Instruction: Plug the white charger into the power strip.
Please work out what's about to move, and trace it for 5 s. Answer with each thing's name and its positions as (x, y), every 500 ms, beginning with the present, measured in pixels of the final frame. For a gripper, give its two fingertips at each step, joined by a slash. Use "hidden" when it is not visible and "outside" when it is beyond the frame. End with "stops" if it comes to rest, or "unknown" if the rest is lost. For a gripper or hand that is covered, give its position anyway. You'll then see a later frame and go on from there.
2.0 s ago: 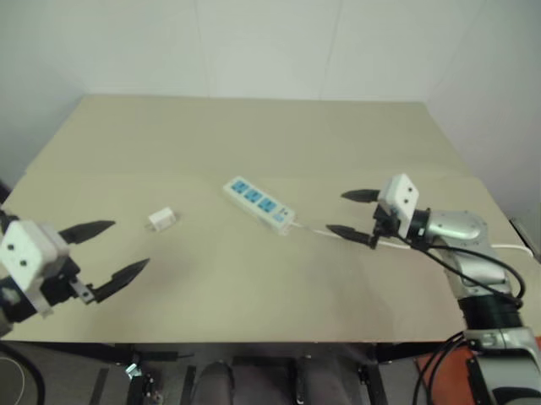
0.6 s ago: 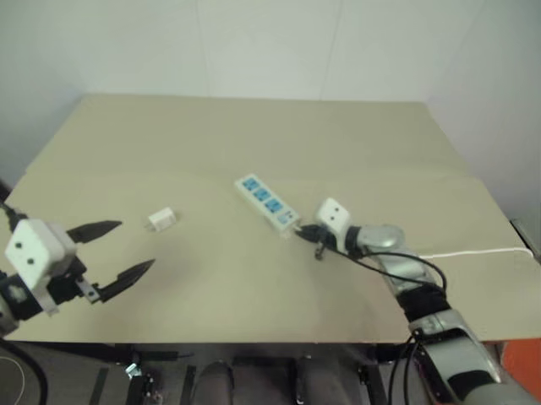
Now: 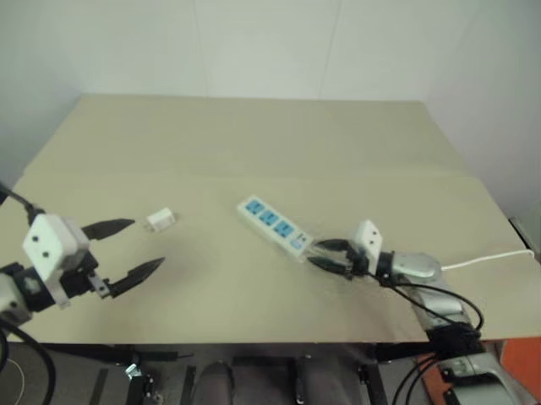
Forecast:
white power strip with blue sockets: (275, 227) (272, 227) (272, 226) (269, 226) (263, 229) (242, 246) (226, 265) (221, 265) (224, 262) stops
white charger: (160, 220) (158, 221) (161, 220) (157, 222) (152, 224) (145, 226) (144, 224) (141, 224) (146, 223) (153, 218) (178, 192)
left gripper: (135, 220)/(166, 257) (138, 221)/(168, 258) (138, 225)/(167, 262) (137, 224)/(166, 261) (139, 224)/(167, 262) (113, 198)/(139, 238) (111, 182)/(127, 216) (129, 213)/(139, 222) (143, 220)/(151, 233) (157, 212)/(165, 225) (178, 183)/(189, 194)
right gripper: (314, 244)/(306, 258) (306, 222)/(288, 245) (292, 219)/(273, 242) (296, 227)/(274, 251) (287, 226)/(265, 249) (267, 236)/(255, 264) (252, 246)/(248, 279) stops

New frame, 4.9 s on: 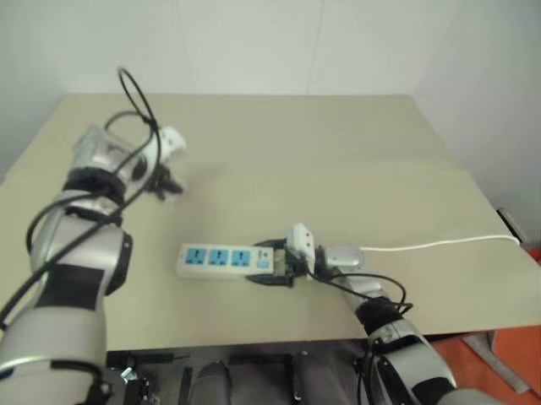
white power strip with blue sockets: (225, 261) (221, 264) (218, 267) stops
white charger: (172, 189) (200, 202) (228, 215) (235, 234) (236, 249) (238, 257) (236, 260) (234, 261) stops
left gripper: (172, 181)/(183, 192) (204, 192)/(213, 204) (236, 202)/(243, 217) (242, 222)/(247, 238) (242, 238)/(248, 254) (243, 248)/(248, 264) (242, 251)/(247, 267) (240, 252)/(245, 268) (238, 254)/(243, 270) (238, 255)/(243, 272) (222, 243)/(227, 266)

